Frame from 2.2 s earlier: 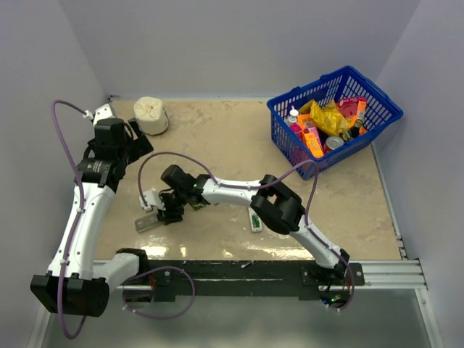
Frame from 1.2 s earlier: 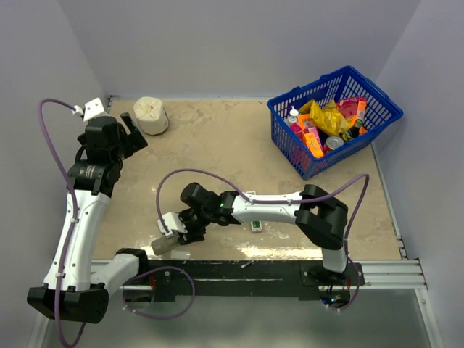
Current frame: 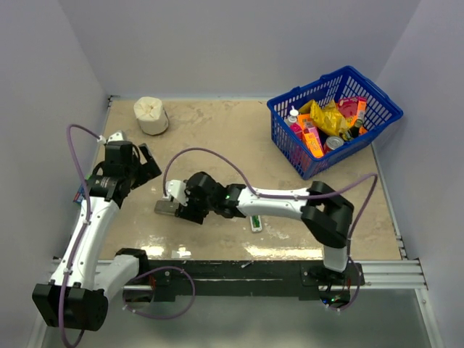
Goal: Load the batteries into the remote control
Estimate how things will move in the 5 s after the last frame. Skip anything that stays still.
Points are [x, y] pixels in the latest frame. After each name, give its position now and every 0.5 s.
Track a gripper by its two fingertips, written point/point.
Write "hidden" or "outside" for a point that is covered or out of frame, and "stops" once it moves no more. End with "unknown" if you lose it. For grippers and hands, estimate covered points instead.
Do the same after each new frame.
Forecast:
small white battery cover: hidden hidden hidden hidden [218, 225] [218, 225] [217, 225] [217, 224] [233, 207] [230, 205] [230, 204]
robot's left gripper: [133, 181]/[157, 169] [124, 175]/[149, 161] [125, 175]/[150, 162] [124, 172]/[150, 160] [133, 175]/[158, 164] [142, 180]/[166, 170] [147, 179]/[171, 171] [148, 179]/[172, 171] [154, 182]/[177, 175] [177, 184]/[198, 181] [218, 185]/[232, 198]
robot's right gripper: [188, 217]/[192, 199] [182, 249]/[181, 241] [186, 253]/[185, 245] [198, 241]/[198, 235] [213, 228]/[218, 214] [205, 225]/[217, 213] [209, 224]/[219, 215] [211, 221]/[217, 216] [213, 217]/[214, 216] [225, 200]/[234, 195] [257, 179]/[279, 174]

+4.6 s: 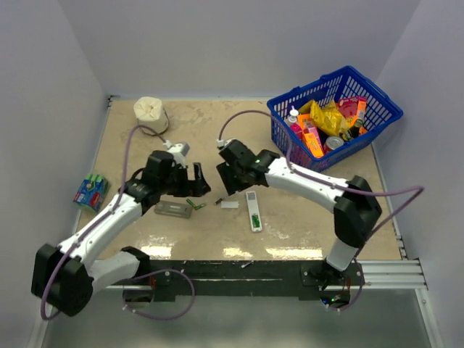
robot's left gripper: [188, 188]/[210, 189] [222, 189]/[233, 201] [230, 199]/[235, 208] [223, 199]/[229, 210] [221, 200]/[227, 212] [223, 206]/[228, 217] stops
robot's right gripper: [229, 190]/[242, 184] [263, 175]/[286, 172] [282, 171]/[305, 173] stops

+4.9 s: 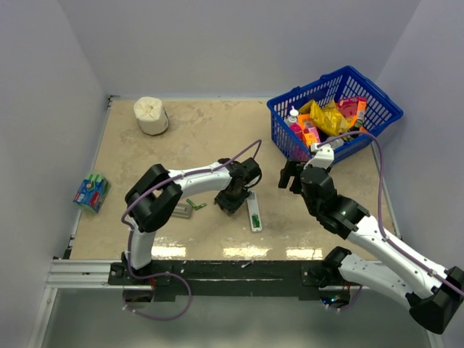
robot's left gripper: [223, 208]/[230, 214] [225, 209]/[228, 212] [224, 202]/[234, 208] [191, 172]/[214, 175] [165, 170]/[191, 167] [162, 169]/[187, 166] stops
robot's right gripper: [282, 170]/[304, 172] [282, 170]/[304, 172] [281, 171]/[303, 173] [250, 188]/[266, 177] [233, 203]/[241, 189] [237, 212]/[243, 201] [239, 209]/[243, 200] [239, 212]/[242, 203] [237, 213]/[240, 205] stops

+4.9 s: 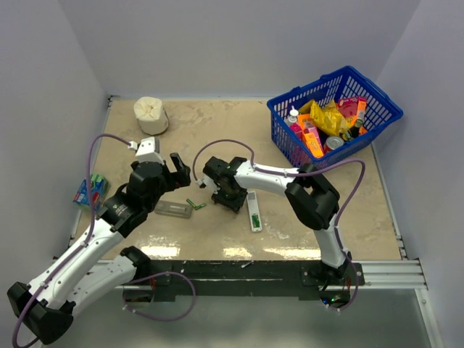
white remote control with green batteries: [254, 211] [254, 211] [254, 211] [254, 211] [254, 211] [254, 211] [254, 211] [254, 211] [253, 211] [249, 214] [233, 221]
small white battery cover: hidden hidden hidden hidden hidden hidden hidden [208, 187] [183, 173] [175, 173] [173, 171]
robot's left gripper: [163, 172]/[188, 168] [168, 182]/[192, 175] [174, 190]/[194, 180] [191, 190]/[205, 182] [203, 189]/[212, 184] [209, 188]/[214, 185] [213, 185]/[214, 184] [205, 181]/[205, 181] [177, 165]/[177, 165] [170, 164]/[170, 164] [163, 158]/[163, 158]
robot's right gripper: [237, 212]/[240, 206] [237, 212]/[239, 207] [235, 213]/[238, 209] [229, 206]/[232, 201] [224, 202]/[227, 198] [222, 202]/[225, 198] [220, 198]/[223, 195] [221, 196]/[235, 186] [245, 205]/[262, 198] [242, 213]/[249, 208] [216, 230]/[219, 221]

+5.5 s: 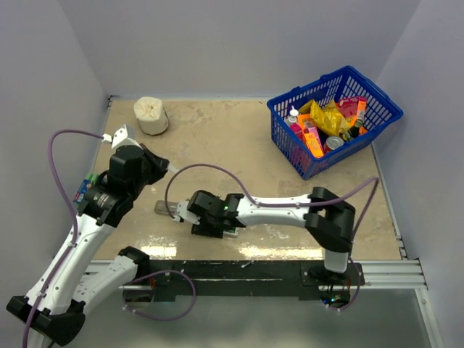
small white battery cover: [172, 168] [194, 166] [211, 168] [212, 169] [212, 170] [215, 172] [232, 196] [237, 217] [233, 225] [235, 223] [238, 217]
robot's left gripper: [167, 161]/[167, 161] [189, 158]/[189, 158] [206, 160]/[206, 160] [208, 162]/[208, 162] [208, 164]/[208, 164] [192, 162]/[203, 153] [186, 171]/[205, 175] [198, 196]/[216, 202] [199, 199]/[218, 204] [211, 196]/[224, 216] [224, 202]/[228, 223]
robot's right gripper: [213, 230]/[215, 213] [219, 205]/[226, 190] [208, 187]/[217, 173] [204, 176]/[209, 168] [207, 170]/[207, 169] [214, 174]/[215, 173] [232, 195]/[232, 195] [237, 219]/[237, 219] [231, 222]/[232, 222] [233, 216]/[233, 216] [237, 215]/[237, 215]

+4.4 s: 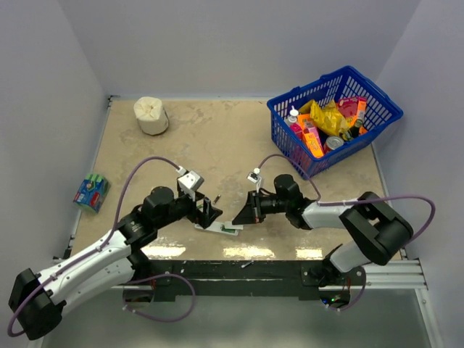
small white battery cover: [233, 225] [238, 218] [238, 216] [238, 215] [237, 214] [237, 212] [238, 210] [237, 207] [235, 205] [232, 203] [231, 203]
robot's left gripper: [205, 196]/[222, 211] [221, 199]/[227, 223] [230, 207]/[231, 227] [232, 207]/[233, 221] [232, 209]/[233, 216] [232, 208]/[233, 215] [231, 207]/[232, 214] [232, 205]/[232, 212] stops
robot's right gripper: [232, 222]/[232, 222] [236, 214]/[236, 214] [237, 213]/[237, 213] [236, 211]/[236, 211] [234, 210]/[234, 210] [232, 196]/[237, 188] [249, 202]/[251, 182] [243, 211]/[243, 192] [242, 213]/[241, 198] stops

